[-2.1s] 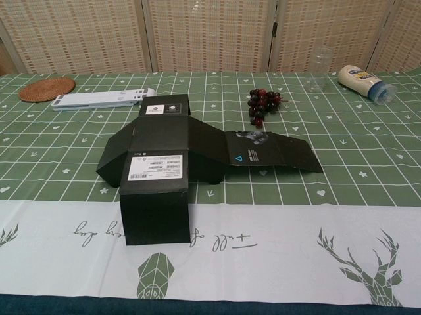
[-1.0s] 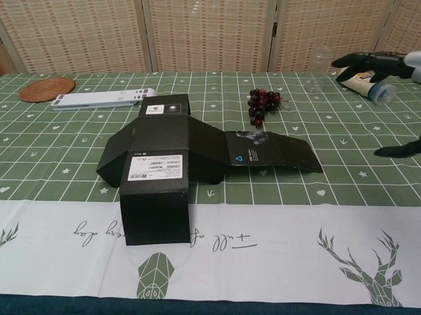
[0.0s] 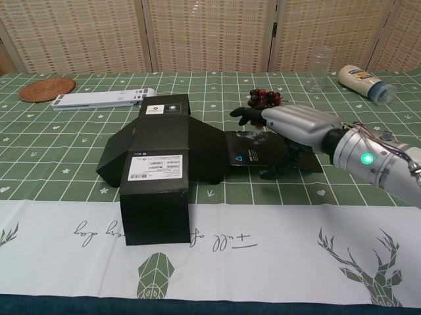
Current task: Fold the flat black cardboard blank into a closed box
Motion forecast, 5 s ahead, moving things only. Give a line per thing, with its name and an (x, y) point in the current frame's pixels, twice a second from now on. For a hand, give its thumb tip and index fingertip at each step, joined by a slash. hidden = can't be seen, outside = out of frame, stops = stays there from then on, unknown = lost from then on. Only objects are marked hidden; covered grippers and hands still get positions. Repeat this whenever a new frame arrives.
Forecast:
black cardboard box: (185, 161) (185, 161) (176, 152) (162, 133) (166, 105) (190, 60) (210, 70) (190, 123) (181, 164) (178, 179) (178, 179)
right robot hand: (261, 176)/(231, 114) (245, 171)/(221, 114) (231, 157)/(207, 118) (213, 128)/(196, 115) (214, 89)/(200, 75) (235, 28)/(225, 20) (245, 20)/(234, 14) (227, 75)/(217, 62) (221, 120)/(211, 105) (222, 132)/(210, 106) (236, 120)/(228, 70)

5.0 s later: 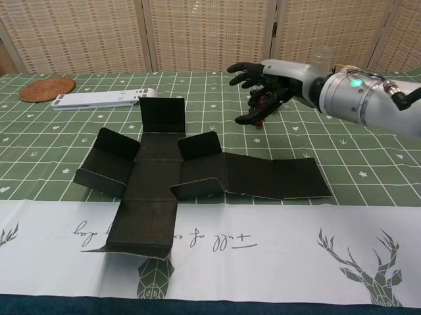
black cardboard box: (178, 179) (178, 179) (178, 179) (178, 178) (178, 174) (178, 169) stops
right robot hand: (236, 120)/(228, 70) (265, 143)/(240, 78) (259, 185)/(229, 116) (242, 197)/(216, 130) (245, 192)/(218, 127) (257, 180)/(226, 120) (253, 182)/(218, 131) (255, 181)/(220, 131) (259, 178)/(224, 131) (259, 179)/(225, 138) (256, 181)/(222, 140)

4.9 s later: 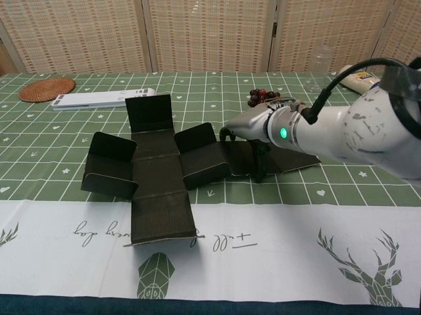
black cardboard box: (178, 167) (175, 168) (182, 169) (183, 171) (180, 173) (178, 173) (176, 173) (174, 173) (172, 174) (170, 177) (168, 182)
left robot hand: outside outside outside (20, 174)/(47, 104) (83, 186)/(101, 116) (93, 186)/(103, 112) (105, 188)/(113, 121) (116, 189)/(121, 129) (123, 186)/(126, 129) (125, 189)/(130, 135) (126, 195)/(135, 142)
right robot hand: (257, 181)/(222, 140) (253, 180)/(220, 140) (258, 176)/(223, 135) (259, 178)/(222, 135) (255, 180)/(219, 135) (250, 177)/(212, 133) (242, 175)/(202, 131) (234, 171)/(190, 129) (226, 168)/(177, 128) (220, 167)/(166, 131) (216, 167)/(159, 132)

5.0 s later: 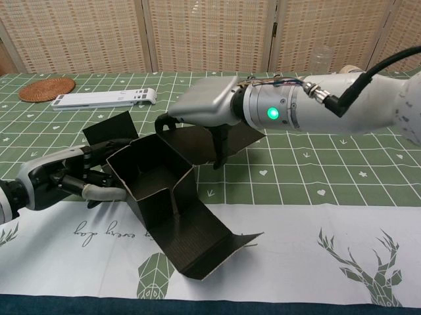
black cardboard box: (168, 182) (172, 182) (173, 184) (179, 184) (180, 183) (181, 180) (182, 178) (181, 177) (178, 177) stops
left robot hand: (126, 195)/(135, 142) (131, 196)/(138, 140) (139, 198)/(146, 137) (145, 200)/(152, 140) (147, 201)/(152, 143) (149, 200)/(152, 145) (154, 198)/(153, 147) (155, 197)/(152, 149) (154, 197)/(151, 150) stops
right robot hand: (216, 167)/(159, 132) (221, 169)/(162, 134) (218, 169)/(158, 135) (218, 165)/(162, 136) (218, 159)/(162, 134) (218, 151)/(166, 131) (217, 148)/(176, 133) (213, 147)/(176, 134) (207, 149)/(168, 137) (207, 150)/(160, 134) (208, 155)/(132, 117)

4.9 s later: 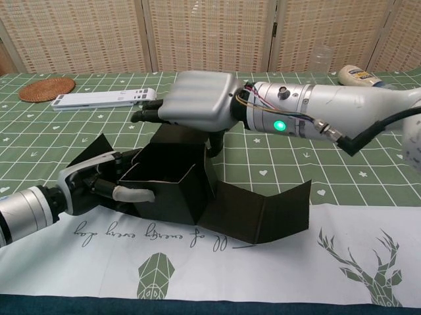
black cardboard box: (178, 177) (173, 168) (160, 149) (130, 114) (109, 89) (105, 86) (114, 104) (122, 129) (127, 157) (129, 162) (130, 163)
left robot hand: (153, 196)/(149, 150) (145, 188)/(141, 146) (127, 168)/(124, 133) (97, 127)/(93, 105) (80, 95)/(76, 80) (74, 85)/(71, 75) (80, 113)/(78, 92) (92, 149)/(92, 114) (105, 184)/(108, 139) (110, 190)/(113, 144) (113, 192)/(115, 145)
right robot hand: (209, 156)/(132, 119) (208, 147)/(134, 97) (219, 125)/(153, 51) (253, 98)/(208, 1) (252, 121)/(205, 17) (211, 119)/(169, 14) (184, 120)/(125, 17) (172, 143)/(106, 54) (171, 174)/(102, 105) (168, 183)/(92, 118) (167, 184)/(90, 116)

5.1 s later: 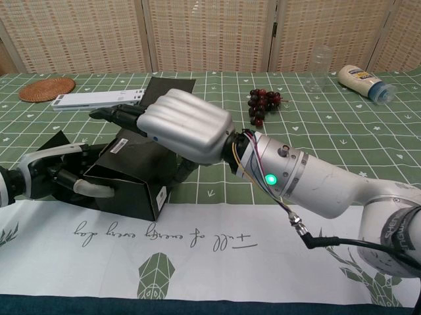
black cardboard box: (130, 163) (132, 163) (134, 164) (135, 166) (136, 167) (138, 167) (140, 168) (139, 165) (140, 166) (142, 163) (144, 159)
left robot hand: (113, 192)/(115, 146) (115, 193)/(118, 144) (116, 192)/(119, 144) (117, 191)/(121, 142) (118, 192)/(124, 143) (118, 193)/(124, 145) (120, 194)/(126, 146) (121, 190)/(126, 144) (121, 188)/(126, 144) (121, 185)/(126, 141) (122, 181)/(126, 138)
right robot hand: (167, 184)/(90, 115) (172, 184)/(98, 126) (173, 186)/(109, 142) (167, 189)/(112, 155) (167, 190)/(126, 163) (173, 192)/(139, 167) (178, 198)/(143, 170) (174, 197)/(137, 169) (172, 199)/(138, 173) (173, 195)/(138, 168) (174, 188)/(137, 161)

